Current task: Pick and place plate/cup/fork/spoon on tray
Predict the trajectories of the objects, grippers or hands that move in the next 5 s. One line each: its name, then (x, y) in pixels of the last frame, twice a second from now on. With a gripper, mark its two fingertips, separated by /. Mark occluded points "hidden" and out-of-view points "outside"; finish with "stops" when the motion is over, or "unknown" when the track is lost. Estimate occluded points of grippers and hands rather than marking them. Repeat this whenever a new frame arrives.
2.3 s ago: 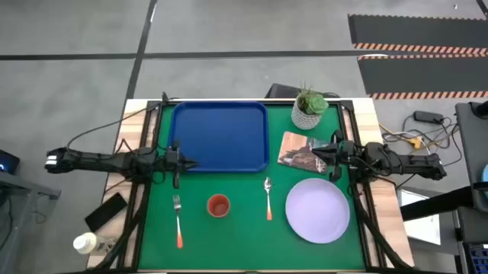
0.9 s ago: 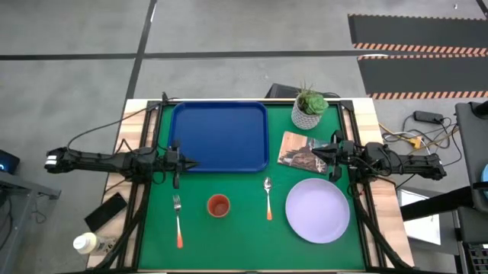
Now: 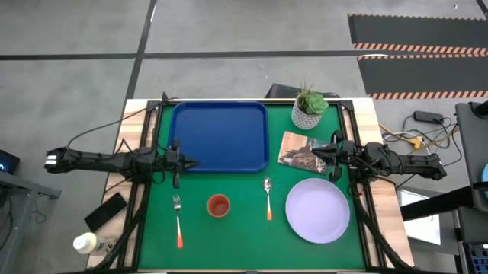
robot's left gripper: (201, 164)/(201, 164) (188, 147)/(188, 147) (194, 142)/(194, 142) (217, 157)/(217, 157) (230, 185)/(230, 185) (216, 198)/(216, 198) (211, 198)/(211, 199) (211, 195)/(213, 203) (212, 194)/(215, 203) (214, 194)/(217, 202) (215, 197)/(216, 199)
robot's right gripper: (313, 152)/(313, 152) (313, 152)/(313, 151) (316, 148)/(316, 148) (327, 140)/(327, 140) (333, 137)/(333, 137) stops

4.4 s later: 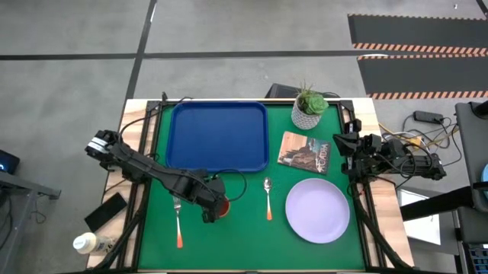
orange cup: (218, 205) (220, 202) (223, 199) (225, 196) (220, 148) (206, 119) (193, 109) (191, 111) (188, 111) stops
robot's left gripper: (214, 194)/(216, 202) (215, 196)/(216, 200) (216, 198)/(216, 198) (222, 184)/(222, 184) (214, 134)/(214, 134) (200, 110)/(200, 110) (182, 102)/(182, 102) (183, 104)/(183, 104) (179, 103)/(179, 103) stops

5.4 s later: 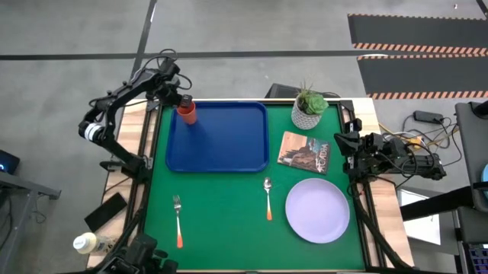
robot's left gripper: (177, 106)/(179, 107) (176, 100)/(178, 100) (196, 120)/(198, 121) (214, 157)/(216, 159) (222, 193)/(223, 195) (212, 216)/(214, 217) (200, 231)/(202, 233) (188, 231)/(190, 232) (182, 218)/(184, 220) (177, 217)/(180, 218) (173, 214)/(181, 216)

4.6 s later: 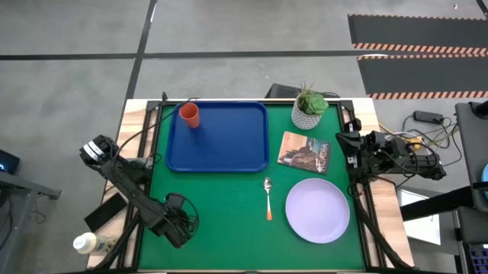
fork with orange handle: hidden hidden (178, 221) (178, 221) (178, 222) (177, 222) (176, 221) (176, 218) (180, 209) (189, 194) (199, 178)
robot's left gripper: (177, 217)/(180, 218) (173, 214)/(181, 216) (173, 213)/(181, 216) (175, 214)/(183, 217) (175, 215)/(182, 217) (177, 216)/(180, 216) (178, 216)/(178, 216) (179, 212)/(179, 212) (182, 202)/(182, 202) (188, 190)/(189, 190) (203, 171)/(203, 171)

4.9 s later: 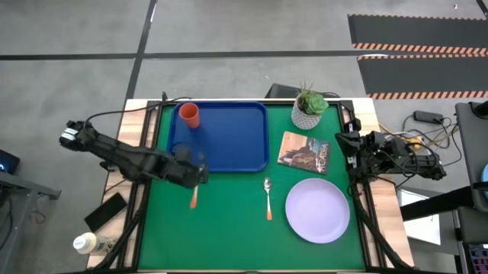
fork with orange handle: (198, 180) (204, 165) (209, 149) (211, 140) (210, 140) (208, 139) stops
robot's left gripper: (200, 174)/(200, 174) (217, 151)/(217, 151) (214, 134)/(214, 134) (210, 140)/(210, 140) (212, 135)/(213, 135) (209, 133)/(209, 133) (208, 134)/(208, 134) (206, 134)/(206, 134) (206, 135)/(206, 135) (209, 131)/(209, 131) (208, 131)/(208, 131)

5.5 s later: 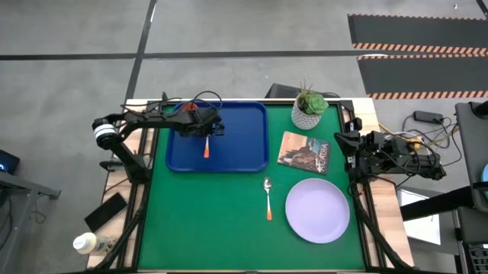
robot's left gripper: (208, 131)/(208, 131) (208, 131)/(208, 131) (208, 131)/(208, 131) (208, 131)/(208, 131) (208, 131)/(208, 131) (207, 131)/(208, 131) (207, 131)/(208, 131) (208, 131)/(209, 131) (212, 130)/(213, 130) (215, 135)/(217, 135) (217, 140)/(219, 141)

